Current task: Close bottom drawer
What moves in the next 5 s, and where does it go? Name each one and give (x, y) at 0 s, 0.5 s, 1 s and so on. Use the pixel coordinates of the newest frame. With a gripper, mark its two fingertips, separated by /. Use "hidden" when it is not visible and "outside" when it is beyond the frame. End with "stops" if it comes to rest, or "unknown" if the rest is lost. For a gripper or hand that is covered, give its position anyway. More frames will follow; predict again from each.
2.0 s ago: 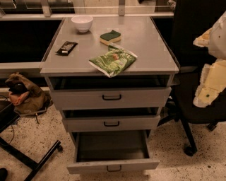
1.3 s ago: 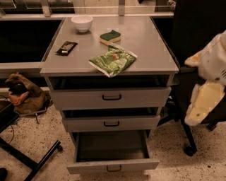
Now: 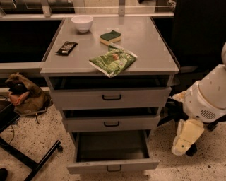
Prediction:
white gripper with yellow fingers: (173, 97)/(176, 153) (163, 119)/(163, 168) (158, 131)/(157, 175) (156, 138)/(154, 178) (153, 145)/(151, 180) (150, 154)/(149, 180) (148, 157)/(148, 180) (144, 160)/(144, 180) (138, 165)/(138, 180) (136, 170)/(136, 180) (132, 170)/(132, 180)

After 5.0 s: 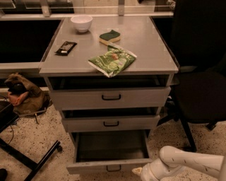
gray drawer with black handle: (113, 152) (113, 152) (113, 152) (113, 152) (113, 151) (113, 150) (113, 149) (113, 147) (112, 139) (112, 132) (112, 132)
white gripper with yellow fingers: (132, 170)/(132, 180) (130, 172)/(129, 180) (127, 174)/(126, 180) (124, 174)/(123, 180) (121, 172)/(119, 180) (119, 170)/(117, 180) (119, 169)/(117, 180) (118, 166)/(116, 180) (118, 158)/(116, 180) (118, 152)/(117, 180) (118, 149)/(115, 176)

